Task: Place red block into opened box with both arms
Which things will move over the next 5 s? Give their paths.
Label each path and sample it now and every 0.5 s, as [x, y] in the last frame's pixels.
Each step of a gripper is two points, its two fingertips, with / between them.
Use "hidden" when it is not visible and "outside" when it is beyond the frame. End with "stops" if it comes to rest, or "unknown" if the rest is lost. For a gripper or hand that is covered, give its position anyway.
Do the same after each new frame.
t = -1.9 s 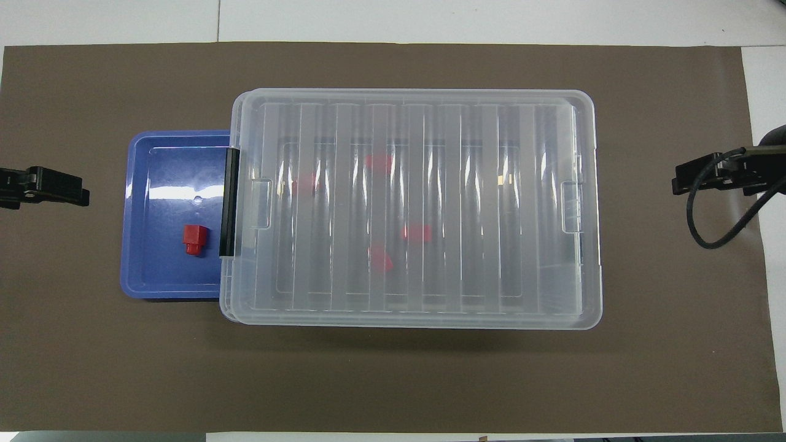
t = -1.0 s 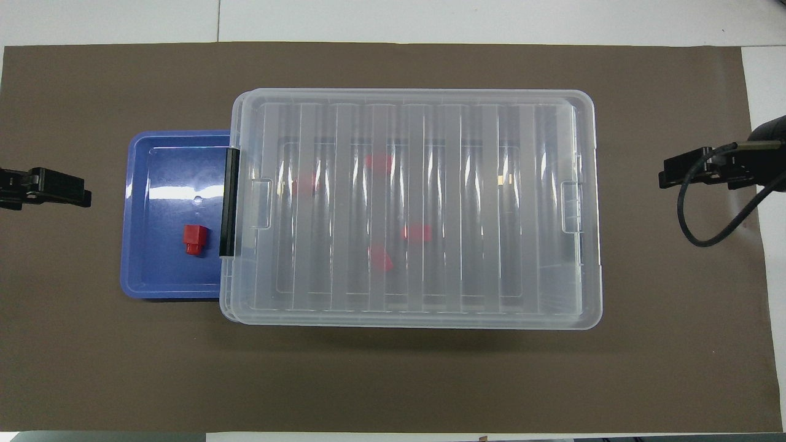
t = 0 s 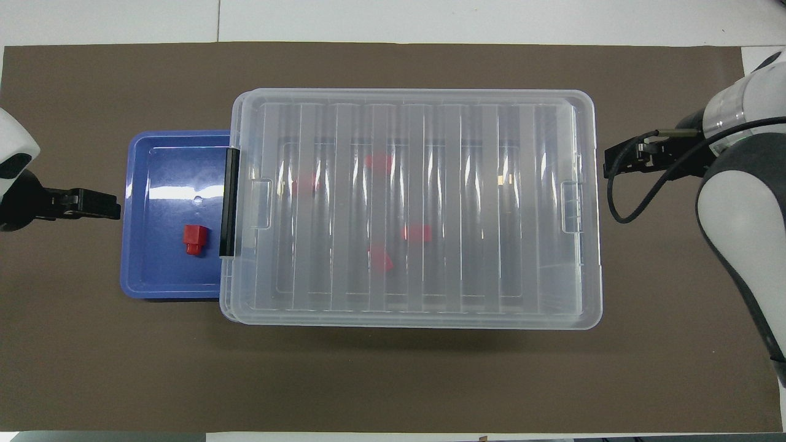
red block: [194, 239] [194, 239] [194, 239] [194, 239] [194, 239] [194, 239] [191, 237] [166, 227] [191, 229] [242, 236] [292, 238]
clear ribbed plastic lid: [415, 207] [415, 207] [415, 207] [415, 207] [420, 207] [426, 206] [447, 206] [470, 206] [495, 207] [519, 208] [526, 209]
robot's left gripper: [119, 215]/[60, 217] [177, 226]/[126, 225] [210, 230]/[166, 230] [213, 236]/[170, 237] [212, 230]/[170, 231] [202, 231]/[186, 233] [199, 227]/[184, 228] [167, 217]/[148, 219] [182, 213]/[162, 214] [255, 224]/[235, 224] [300, 227]/[282, 228]
robot's right gripper: [660, 176]/[603, 174] [633, 190]/[578, 188] [623, 201]/[570, 201] [629, 214]/[577, 213] [638, 216]/[586, 215] [654, 211]/[602, 212] [669, 209]/[617, 212] [690, 207]/[638, 212] [724, 207]/[672, 212] [740, 207]/[688, 212] [747, 209]/[695, 213]

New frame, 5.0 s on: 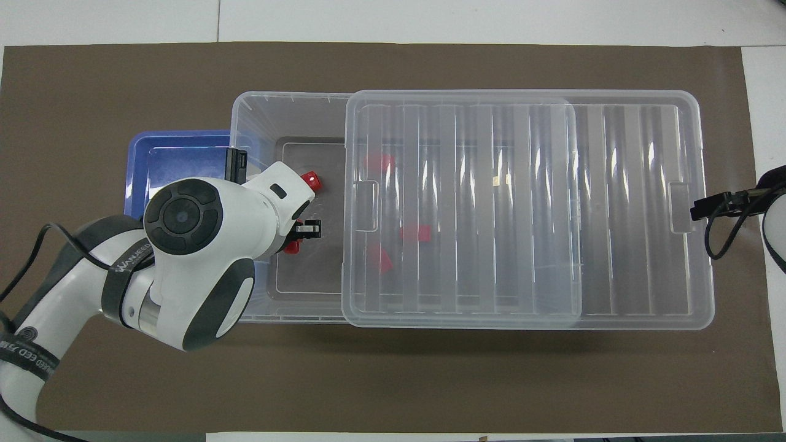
red block: [291, 238] [302, 237] [309, 238] stops
clear ribbed plastic lid: [526, 209] [526, 209] [526, 209] [526, 209] [526, 209] [526, 209] [526, 209] [526, 209] [526, 209] [524, 209] [499, 207]
robot's left gripper: [299, 227]/[281, 228] [311, 224]/[295, 225] [319, 230]/[304, 230] [327, 230]/[296, 232] [312, 228]/[263, 231] [238, 221]/[180, 228] [126, 168]/[61, 174] [102, 174]/[37, 182] [85, 180]/[20, 185] stops
robot's right gripper: [747, 209]/[695, 213] [747, 208]/[695, 212] [756, 194]/[701, 199] [776, 182]/[717, 186] outside/[728, 186] outside/[741, 184] outside/[780, 192] [768, 208]/[768, 208] [729, 215]/[729, 215] [708, 216]/[708, 216] [680, 213]/[679, 213]

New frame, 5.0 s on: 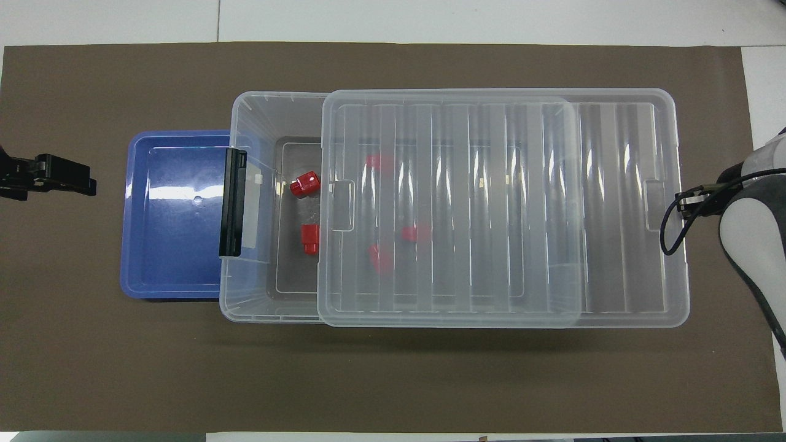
clear ribbed plastic lid: [501, 207] [475, 207] [457, 207] [440, 207] [431, 206] [428, 206] [424, 206] [411, 207] stops
robot's right gripper: [682, 212]/[682, 212] [657, 211]/[656, 211] [634, 213]/[633, 213] [622, 211]/[622, 211] [611, 211]/[610, 211] [609, 211]/[608, 211] [594, 211]/[594, 211] [594, 211]/[590, 211] [636, 206]/[601, 205] [691, 208]/[628, 208] [757, 202]/[686, 203]

